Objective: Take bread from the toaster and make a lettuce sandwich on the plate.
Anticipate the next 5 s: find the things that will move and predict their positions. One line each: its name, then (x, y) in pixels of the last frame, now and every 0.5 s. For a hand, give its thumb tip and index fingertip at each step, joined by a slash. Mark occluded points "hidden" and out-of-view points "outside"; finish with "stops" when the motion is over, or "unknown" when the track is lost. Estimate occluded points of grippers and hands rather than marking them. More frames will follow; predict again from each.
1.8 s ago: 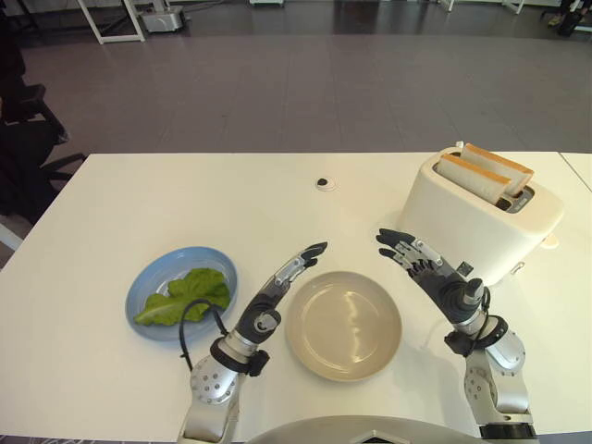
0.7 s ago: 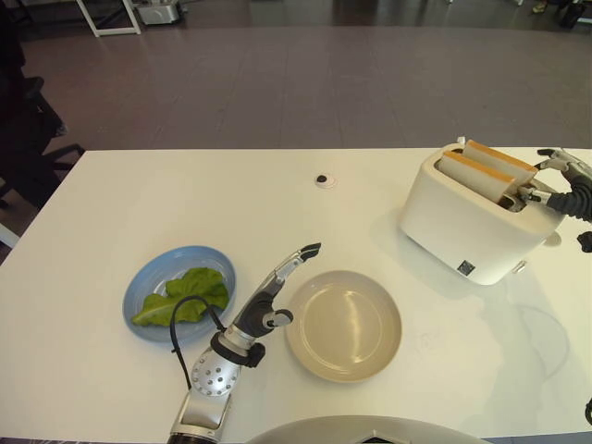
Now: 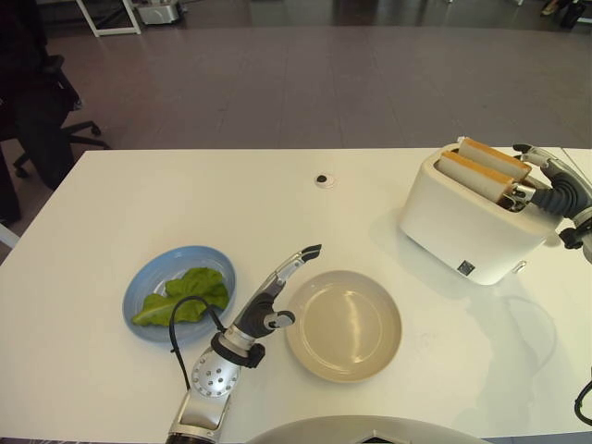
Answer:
slice of white bread: (485, 181) (491, 173) (403, 276) (350, 320) (343, 327) stops
green lettuce leaf: (186, 297) (186, 297) (186, 297) (186, 297) (186, 297) (187, 296) (190, 296) (193, 303) (239, 296) (300, 307) (348, 320)
left robot hand: (292, 317)/(321, 246) (294, 320)/(323, 248) (250, 307)/(292, 222) (244, 277)/(260, 209) (178, 299)/(175, 263) (168, 316)/(164, 288) (170, 316)/(169, 294) (167, 314)/(168, 297) (208, 296)/(209, 277) (275, 303)/(277, 276) (336, 319)/(338, 271)
right robot hand: (508, 193)/(515, 157) (517, 176)/(527, 152) (429, 255)/(429, 226) (369, 290)/(357, 267) (383, 263)/(351, 246) (392, 256)/(352, 240) (392, 257)/(352, 240) (394, 253)/(352, 237) (408, 241)/(364, 224) (412, 238)/(368, 219) (412, 237)/(368, 217)

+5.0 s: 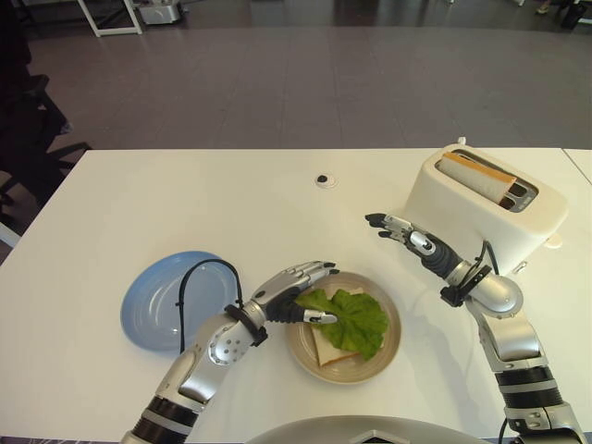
slice of white bread: (343, 327) (343, 327) (343, 327) (343, 327) (343, 327) (342, 331) (337, 342) (336, 345) (335, 347) (337, 345) (340, 342)
slice of white bread: (470, 191) (470, 191) (470, 191) (480, 175) (476, 163) (424, 214) (366, 292) (351, 317) (347, 328) stops
green lettuce leaf: (348, 320) (347, 320) (347, 320) (347, 320) (347, 320) (345, 325) (342, 336) (341, 341) (340, 345) (341, 344) (344, 340)
beige plate: (343, 327) (343, 327) (343, 327) (343, 327) (343, 327) (342, 332) (338, 342) (337, 346) (335, 348) (337, 347) (340, 344)
left robot hand: (336, 319)/(338, 271) (323, 315)/(342, 256) (308, 301)/(328, 243) (298, 292)/(318, 235) (294, 288)/(312, 228) (291, 285)/(307, 220) (294, 286)/(309, 219) (296, 288)/(312, 220) (299, 291)/(314, 221) (324, 355)/(349, 270) (339, 407)/(367, 326)
right robot hand: (412, 237)/(368, 217) (472, 172)/(439, 119) (480, 181)/(470, 147) (499, 165)/(507, 143) (503, 142)/(509, 121) (448, 186)/(443, 167) (378, 264)/(372, 251) (360, 288)/(350, 276) (354, 299)/(341, 286) (350, 301)/(338, 285) (347, 299)/(341, 282)

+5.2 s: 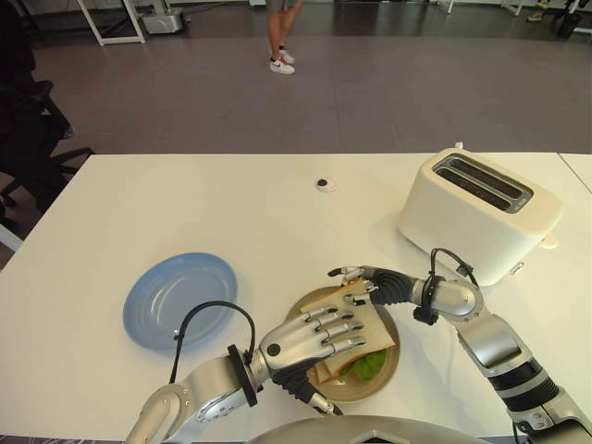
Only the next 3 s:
slice of white bread: (341, 341) (337, 337) (334, 334) (335, 326) (327, 282) (315, 231) (315, 225)
slice of white bread: (348, 326) (343, 320) (339, 317) (340, 311) (332, 269) (319, 217) (320, 211)
green lettuce leaf: (345, 339) (342, 333) (339, 329) (339, 322) (332, 280) (320, 229) (321, 223)
beige plate: (341, 343) (337, 337) (335, 334) (335, 327) (327, 283) (315, 230) (316, 224)
left robot hand: (339, 413)/(364, 341) (339, 401)/(359, 329) (310, 399)/(324, 349) (279, 401)/(288, 387) (298, 351)/(305, 338) (298, 293)/(305, 272) (292, 308)/(307, 264)
right robot hand: (345, 299)/(342, 282) (391, 278)/(355, 247) (428, 319)/(385, 290) (422, 394)/(403, 380) (374, 345)/(365, 332) (362, 282)/(349, 264) (397, 282)/(362, 246)

